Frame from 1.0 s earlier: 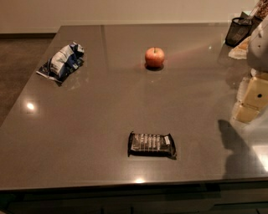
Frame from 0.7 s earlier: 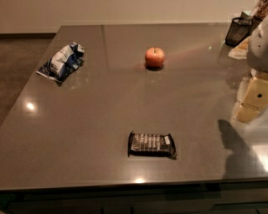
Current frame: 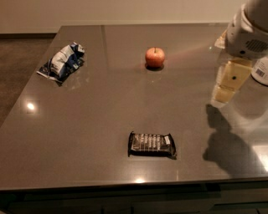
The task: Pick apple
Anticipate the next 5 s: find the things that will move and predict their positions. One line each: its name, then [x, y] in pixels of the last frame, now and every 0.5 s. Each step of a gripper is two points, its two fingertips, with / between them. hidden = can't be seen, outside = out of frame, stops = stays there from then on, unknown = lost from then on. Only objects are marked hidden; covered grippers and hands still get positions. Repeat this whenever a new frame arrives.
red apple: [155, 57] [155, 57] [155, 57] [155, 57] [155, 57] [155, 57] [155, 57] [154, 57] [151, 58] [148, 51] [145, 43]
robot gripper: [216, 106]/[215, 45] [199, 97]/[205, 44] [181, 87]/[194, 43] [166, 80]/[184, 42] [157, 77]/[174, 43] [148, 74]/[164, 44] [142, 71]/[160, 44] [142, 68]/[157, 47] [145, 65]/[153, 51] [143, 59]/[150, 43] [140, 52]/[147, 36]

